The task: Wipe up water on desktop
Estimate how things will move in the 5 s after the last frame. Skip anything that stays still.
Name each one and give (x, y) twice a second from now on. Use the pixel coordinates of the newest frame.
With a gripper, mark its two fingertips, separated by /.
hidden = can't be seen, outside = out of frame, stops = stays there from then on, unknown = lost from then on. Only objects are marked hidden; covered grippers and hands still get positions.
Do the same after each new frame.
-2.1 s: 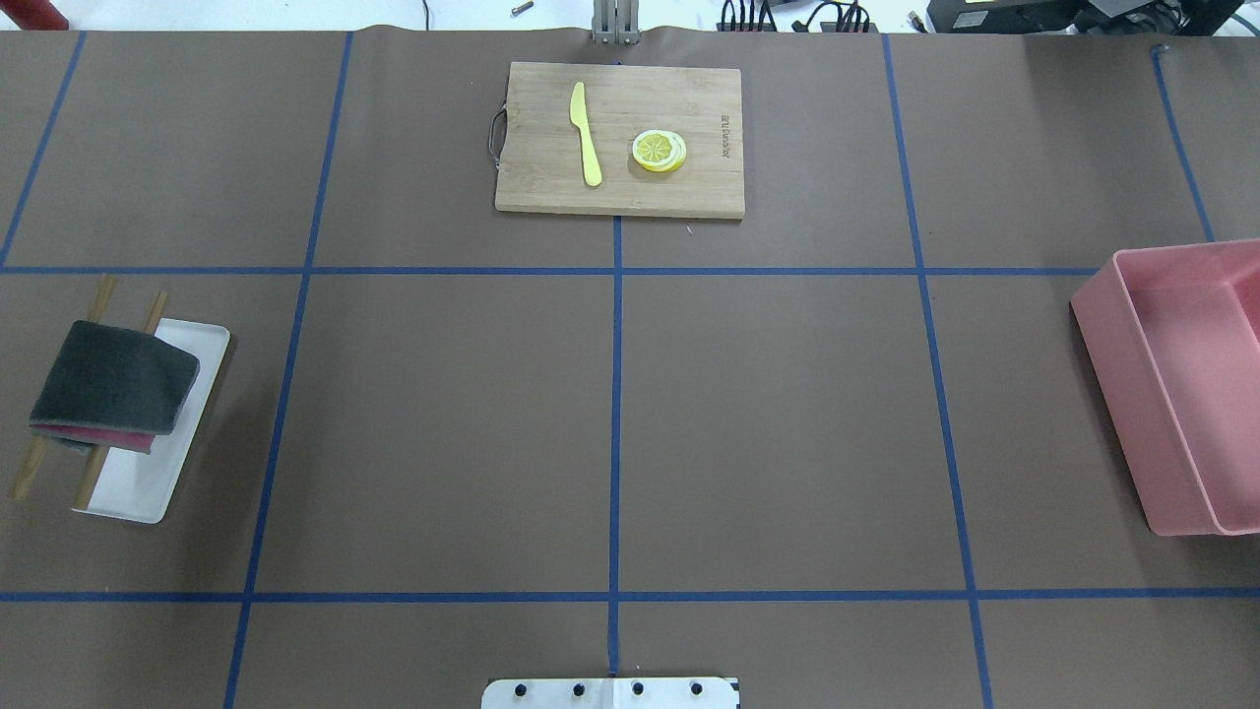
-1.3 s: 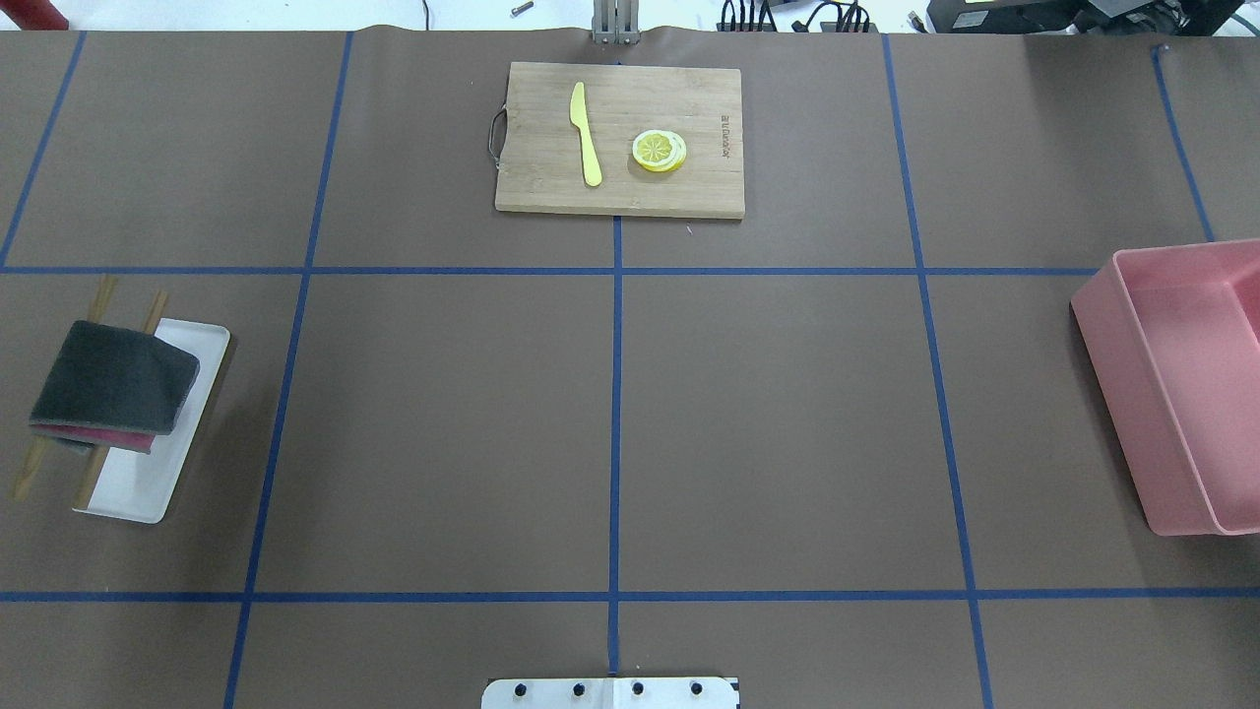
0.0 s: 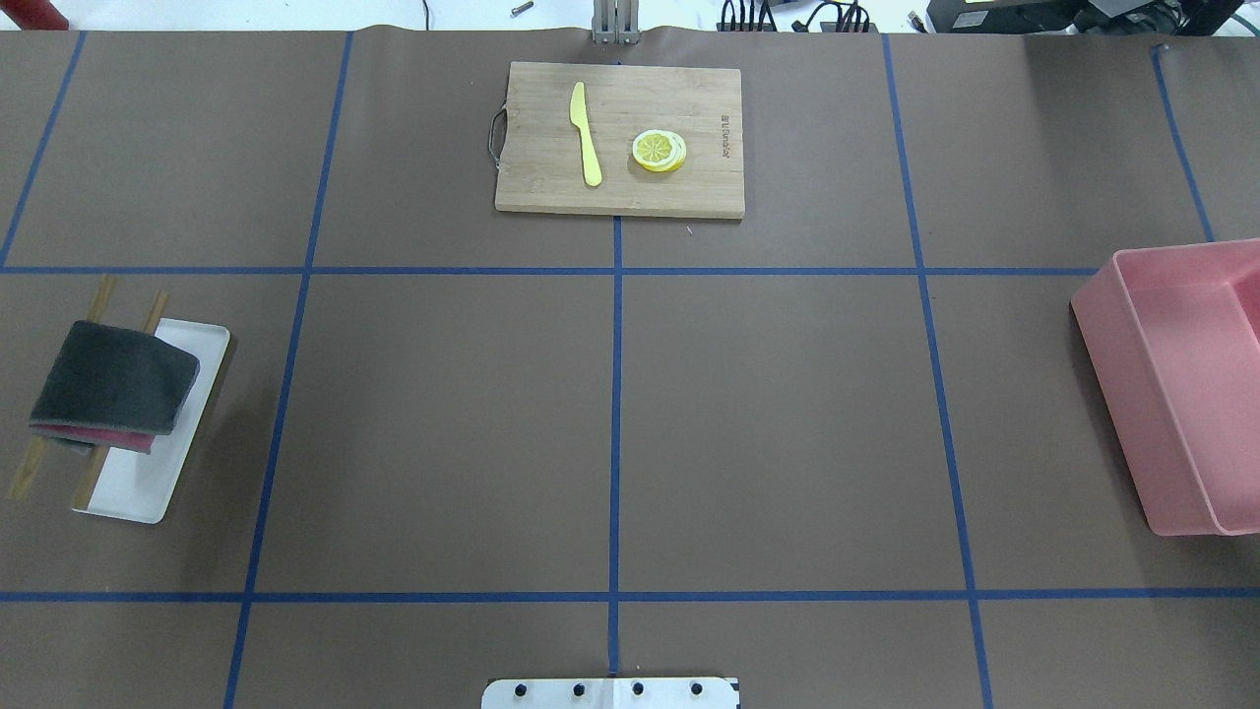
grey and pink cloth: (112, 386) (112, 386) (112, 386) (112, 386) (112, 386) (113, 386) (114, 384) (110, 376) (98, 324) (115, 239) (233, 196)
robot's left gripper: outside outside outside outside (13, 317)/(70, 331) (52, 342)/(91, 355) (73, 349)/(84, 353) (73, 350)/(75, 351) (35, 297)/(37, 297) (69, 202)/(71, 201) (182, 146)/(184, 144)
robot's right gripper: outside outside outside outside outside outside outside outside outside (1217, 204)/outside (1073, 193)/(1146, 153)

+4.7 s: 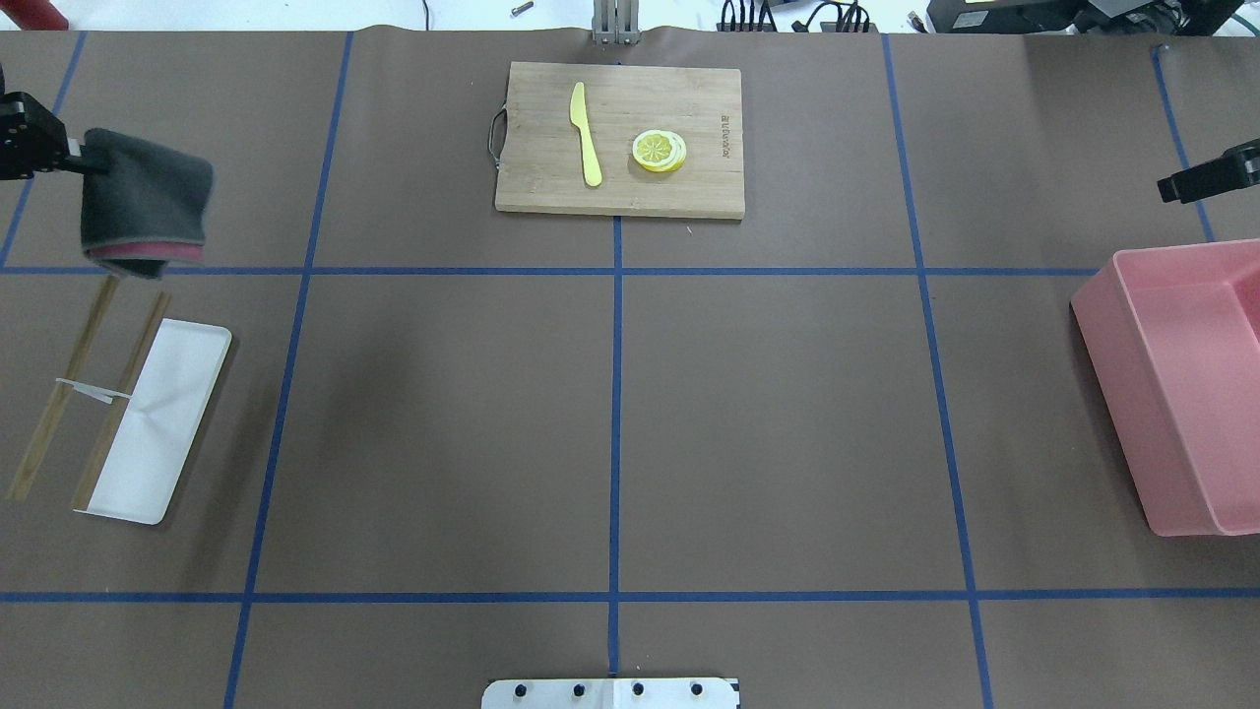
grey and pink cloth: (144, 201) (313, 192) (474, 216) (586, 230) (639, 230) (653, 241) (659, 252) (657, 259) (656, 257) (656, 246) (678, 217)
robot's left gripper: (108, 164)/(110, 163) (278, 146)/(280, 144) (448, 169)/(450, 167) (562, 181)/(564, 178) (616, 174)/(618, 171) (641, 197)/(643, 193) (635, 213)/(637, 210) (625, 234)/(627, 231) (621, 237)/(623, 234) (560, 251)/(589, 216) (437, 250)/(498, 204)
robot's right gripper: (1160, 192)/(1243, 161) (986, 200)/(1051, 154) (805, 220)/(871, 161) (717, 271)/(780, 207) (676, 321)/(737, 255) (667, 324)/(721, 265) (671, 315)/(715, 268) (679, 303)/(706, 274) (693, 285)/(695, 282) (705, 258)/(708, 255) (728, 221)/(731, 219)

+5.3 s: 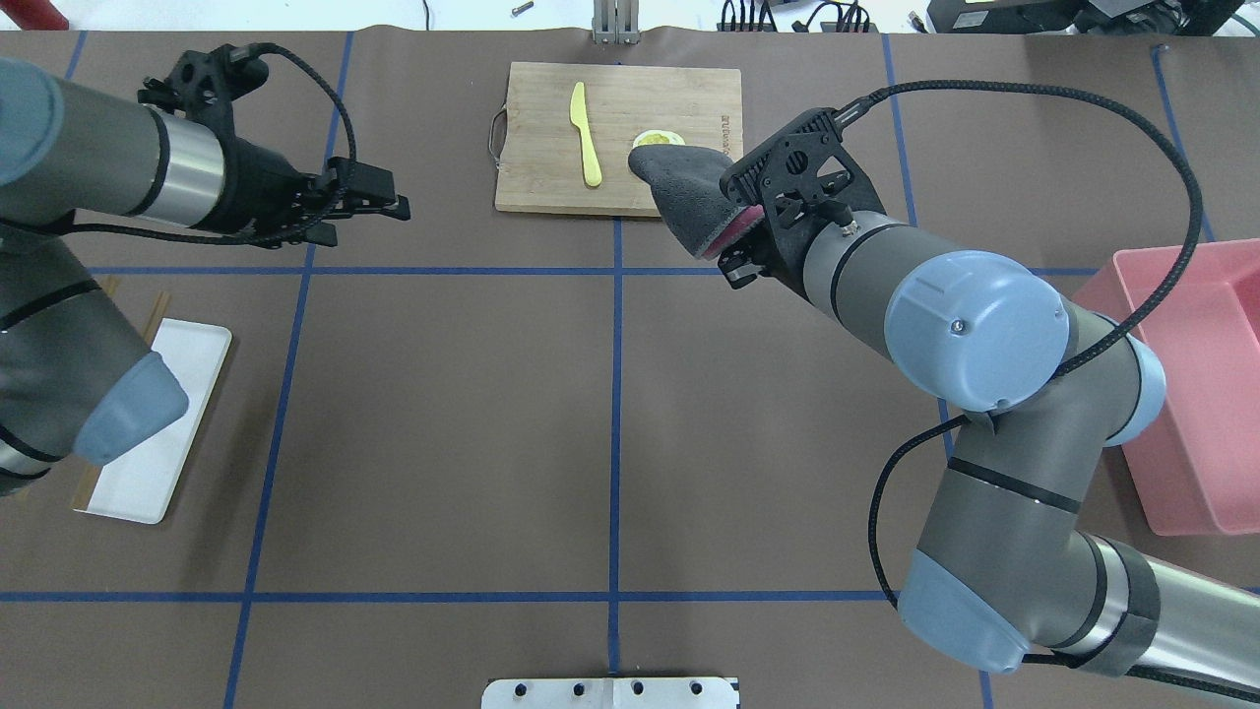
grey and pink cloth: (695, 197) (760, 178) (826, 181) (891, 192) (896, 255) (872, 339) hidden hidden hidden hidden (748, 404)
robot's left gripper: (335, 234)/(402, 211) (137, 193)/(209, 202) outside outside outside stops
robot's right gripper: (746, 211)/(750, 208) (802, 199)/(806, 196) (867, 211)/(871, 209) (934, 235)/(938, 234) (943, 293)/(947, 292) (941, 384)/(945, 382) (969, 409)/(972, 407) (922, 397)/(925, 396) (817, 391)/(820, 389) (715, 402)/(718, 401) (789, 416)/(793, 415)

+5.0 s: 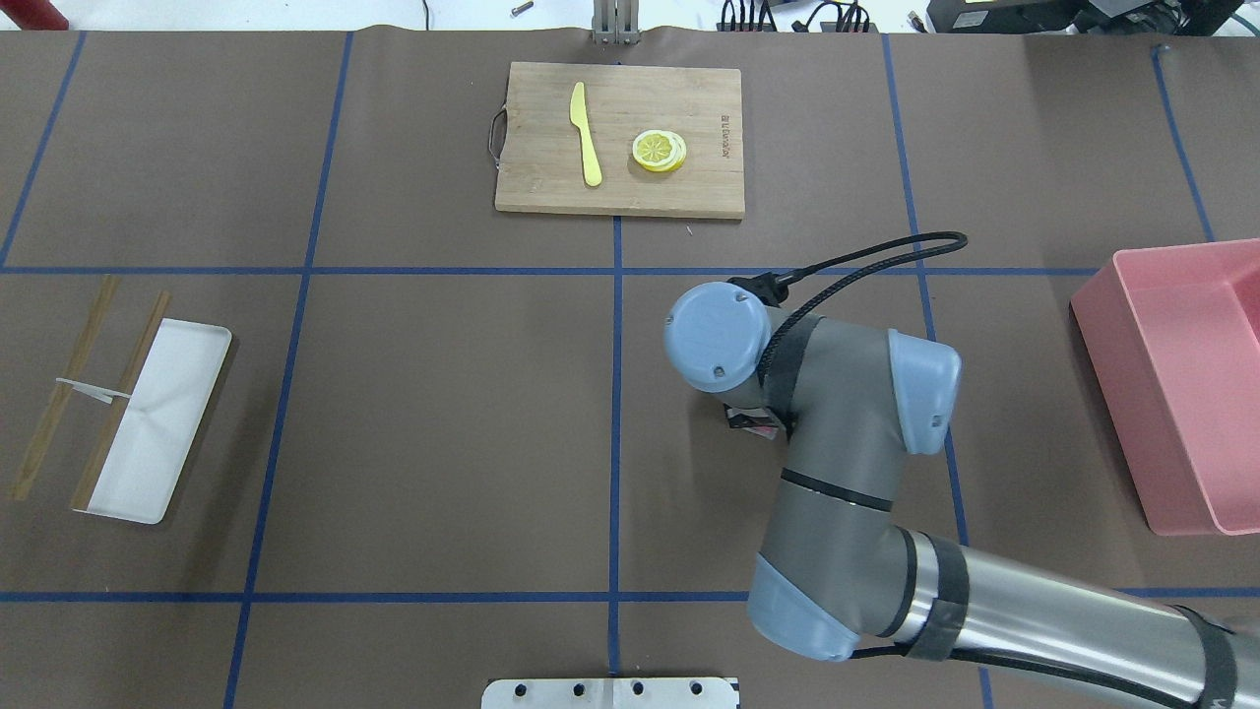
grey and pink cloth: (748, 404) (897, 421) (901, 433) (839, 425) hidden (837, 429) hidden hidden hidden hidden (730, 258)
robot's right gripper: (794, 416)/(797, 415) (960, 427)/(963, 426) (967, 439)/(971, 438) (843, 422)/(846, 420) (716, 408)/(720, 407) (844, 438)/(847, 437) (997, 451)/(1000, 449) (881, 452)/(885, 451) (734, 437)/(737, 436) (609, 413)/(613, 413) (762, 322)/(767, 321)

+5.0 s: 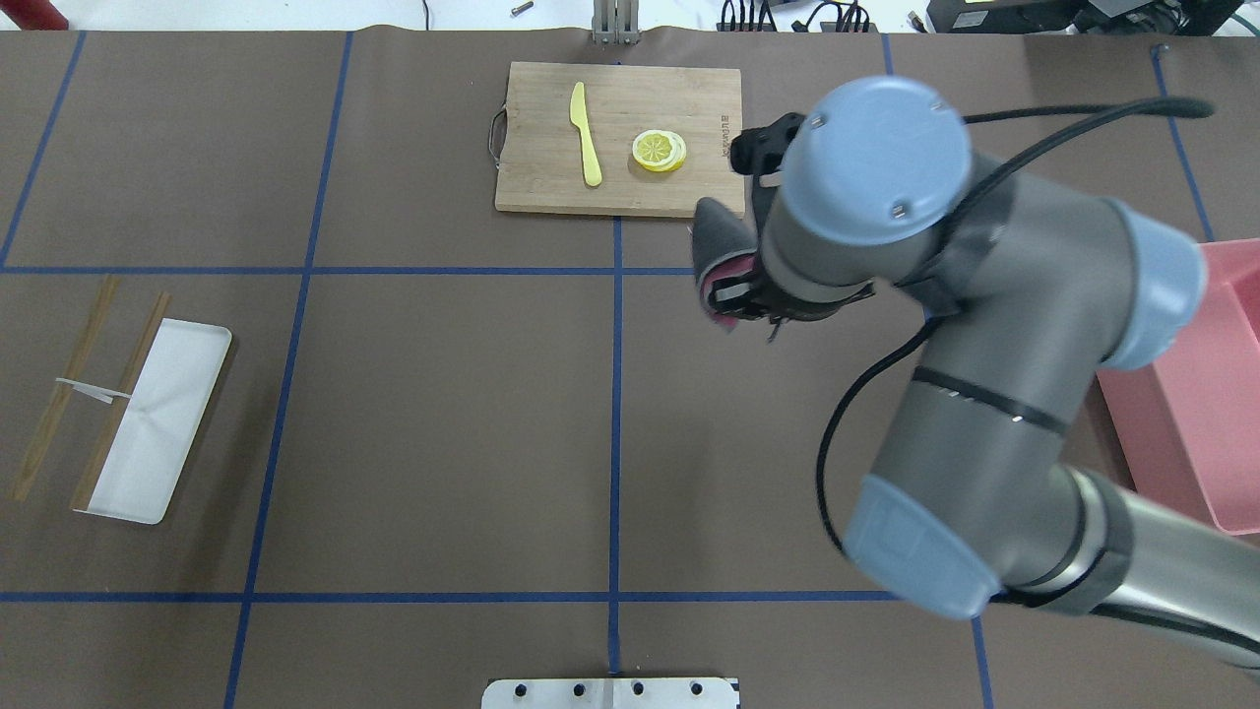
grey and pink cloth: (730, 258) (994, 217) (1234, 288) hidden (1225, 457) stops
robot's right gripper: (770, 318)/(774, 317) (1043, 253)/(1047, 251) outside outside outside outside outside outside outside stops

